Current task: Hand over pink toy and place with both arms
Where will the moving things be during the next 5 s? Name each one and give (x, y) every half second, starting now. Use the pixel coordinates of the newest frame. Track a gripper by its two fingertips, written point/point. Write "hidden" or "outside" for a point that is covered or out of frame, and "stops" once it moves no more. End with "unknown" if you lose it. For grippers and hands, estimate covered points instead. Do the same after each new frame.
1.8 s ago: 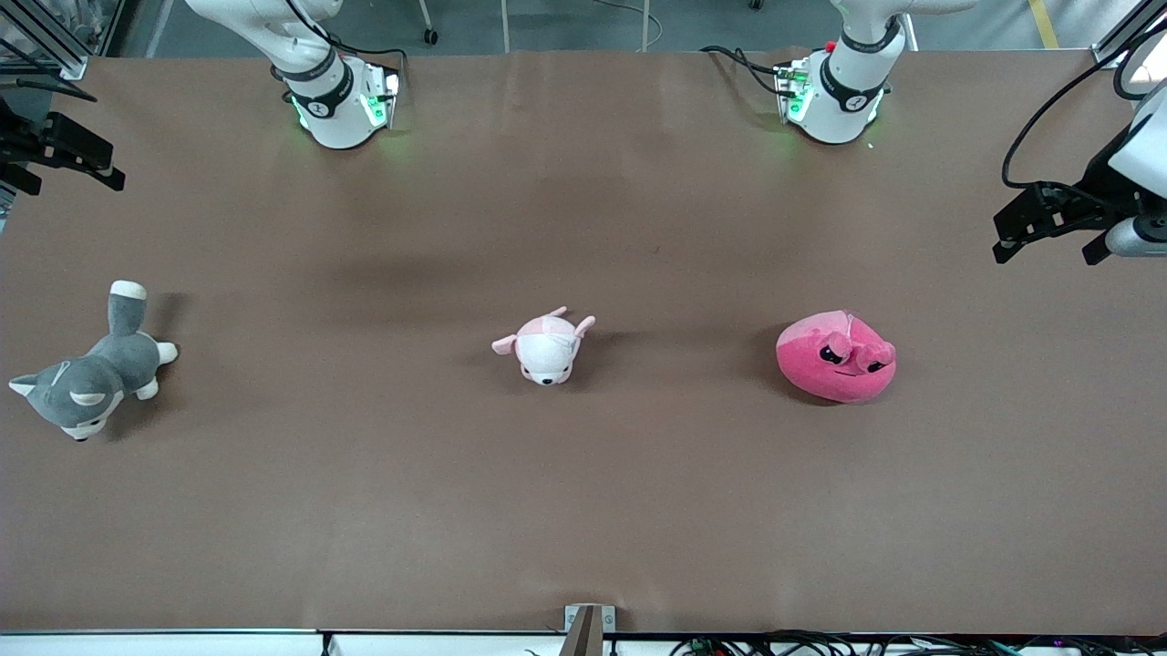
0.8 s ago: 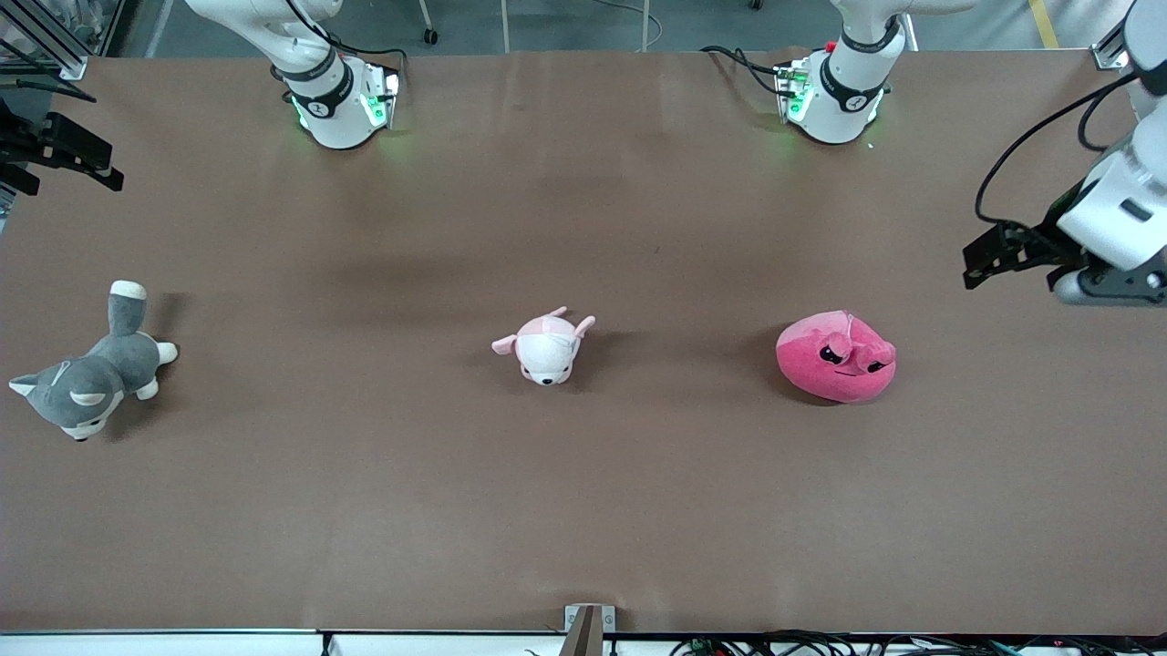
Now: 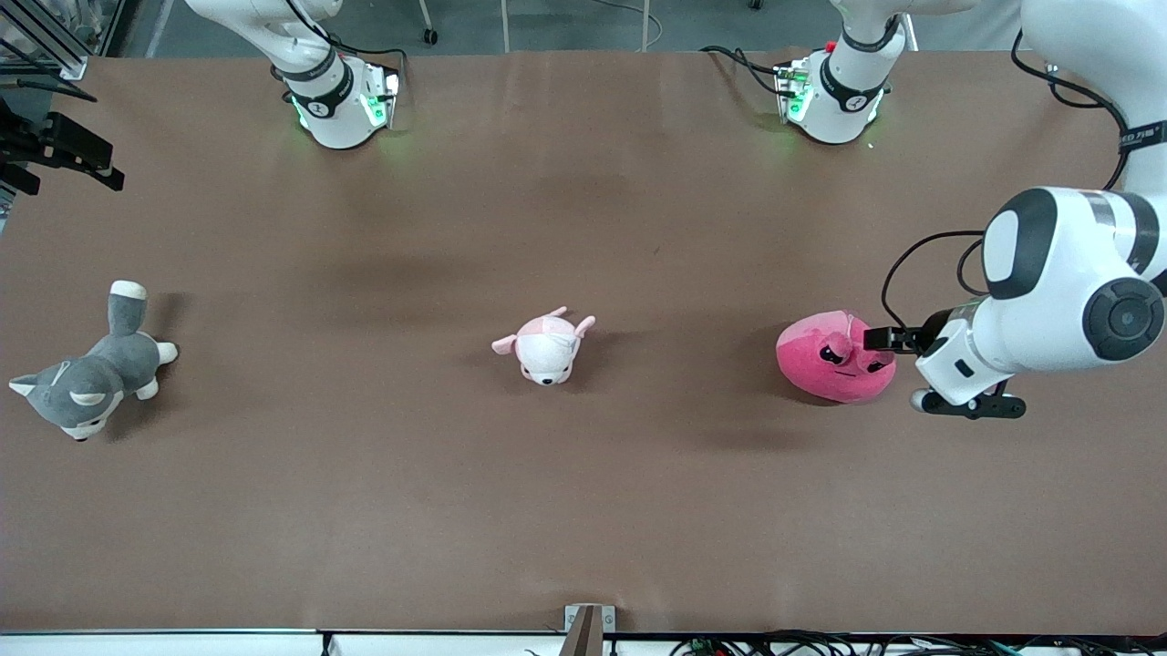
bright pink round plush toy: (835, 357) (835, 357) (835, 357) (837, 355) (835, 355) (826, 368) (714, 331) (605, 299) (526, 281) (509, 276) (511, 280)
robot's left gripper: (871, 343)/(929, 346) (854, 355)/(908, 357) (861, 357)/(912, 357) (861, 353)/(900, 353) (868, 352)/(883, 352) (866, 352)/(873, 353) (766, 320)/(773, 320) (619, 263)/(627, 263) (532, 246)/(540, 245) (515, 240)/(523, 240) (516, 242)/(524, 242)
robot's right gripper: (41, 187)/(119, 184) (41, 187)/(119, 184) (40, 187)/(118, 184) (29, 187)/(108, 184) (31, 217)/(107, 217) (63, 289)/(134, 288) (122, 281)/(183, 303) (274, 261)/(310, 305) (377, 231)/(401, 287) (428, 223)/(446, 280) (444, 221)/(461, 277)

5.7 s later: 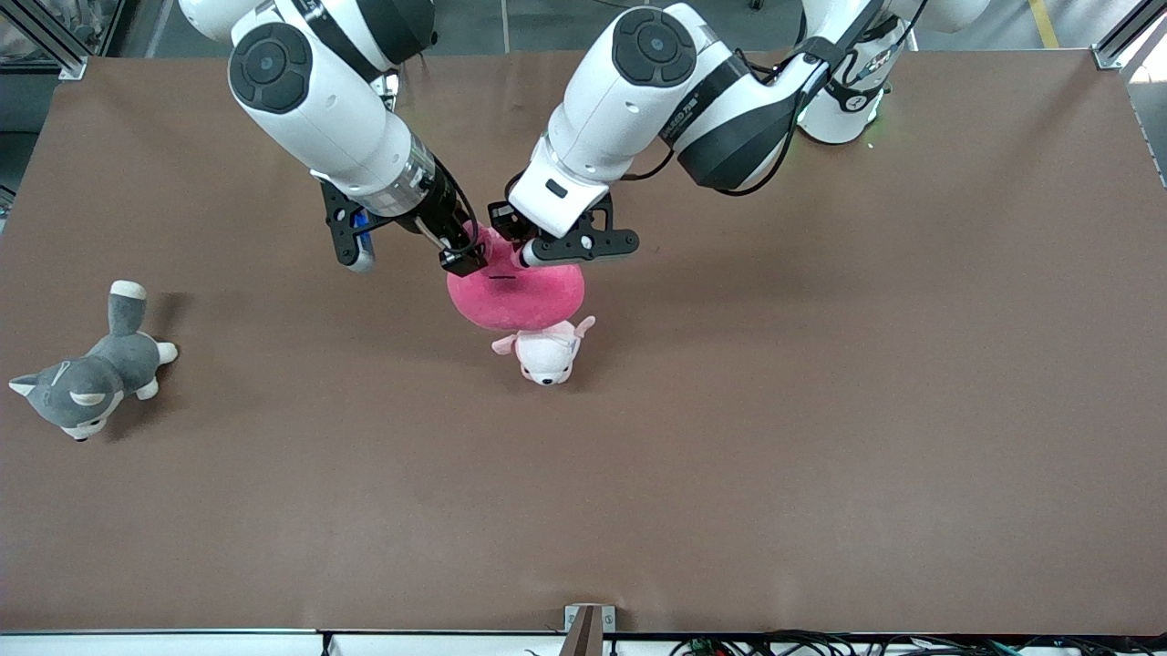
bright pink round plush toy: (514, 284) (494, 289) (474, 295) (427, 315) (343, 340) (332, 335) (326, 334) (322, 338) stops
robot's left gripper: (515, 243)/(523, 243) (514, 244)/(522, 243) (503, 244)/(524, 242) (502, 210)/(569, 205) (614, 166)/(685, 160) (759, 144)/(835, 146) (860, 176)/(939, 183) (930, 200)/(1012, 206) (955, 207)/(1038, 211) (981, 217)/(1066, 220) (983, 227)/(1065, 229)
robot's right gripper: (467, 225)/(481, 265) (469, 247)/(472, 255) (446, 257)/(449, 265) (379, 283)/(383, 291) (295, 317)/(298, 323) (293, 313)/(296, 317) (283, 306)/(292, 320) (241, 306)/(271, 337) (167, 337)/(224, 343) (103, 330)/(166, 333) (83, 316)/(149, 319)

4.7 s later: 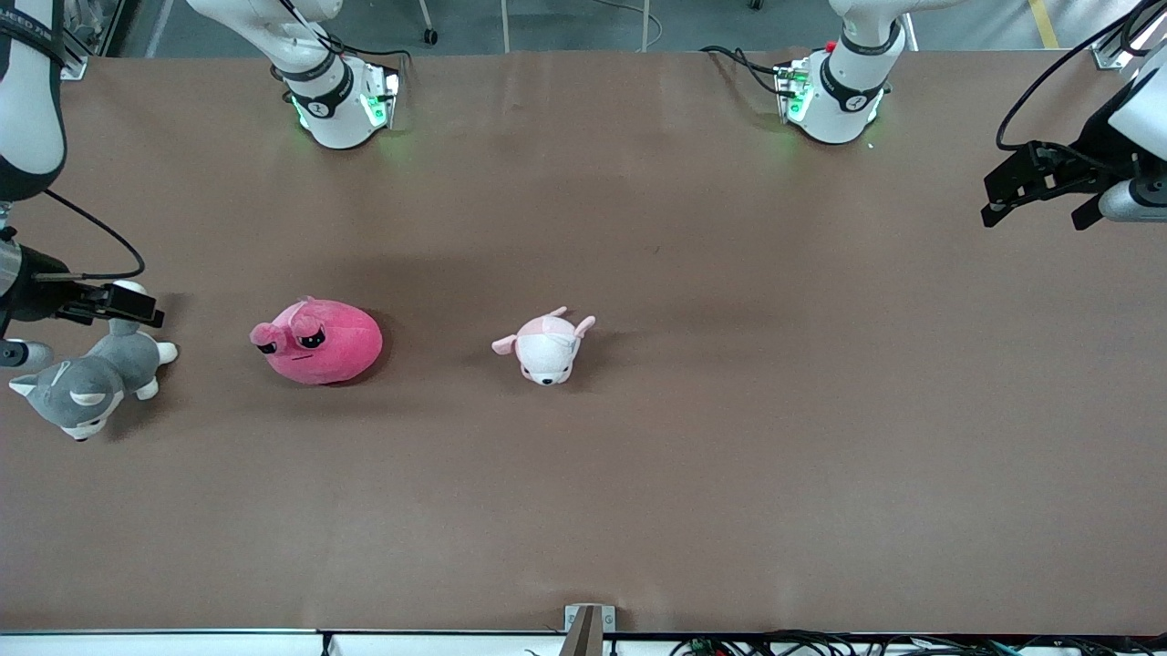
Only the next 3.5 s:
robot's left gripper: (989, 219)/(1073, 221) (980, 228)/(1062, 231) (978, 228)/(1060, 231) (976, 234)/(1057, 236) (980, 234)/(1062, 236) (984, 231)/(1067, 238) (1009, 233)/(1093, 239) (1002, 234)/(1085, 237)
robot's right gripper: (93, 318)/(157, 321) (72, 318)/(139, 321) (91, 304)/(156, 306) (81, 285)/(151, 285) (81, 254)/(153, 252) (70, 211)/(144, 210) (62, 193)/(137, 190) (68, 190)/(142, 188)

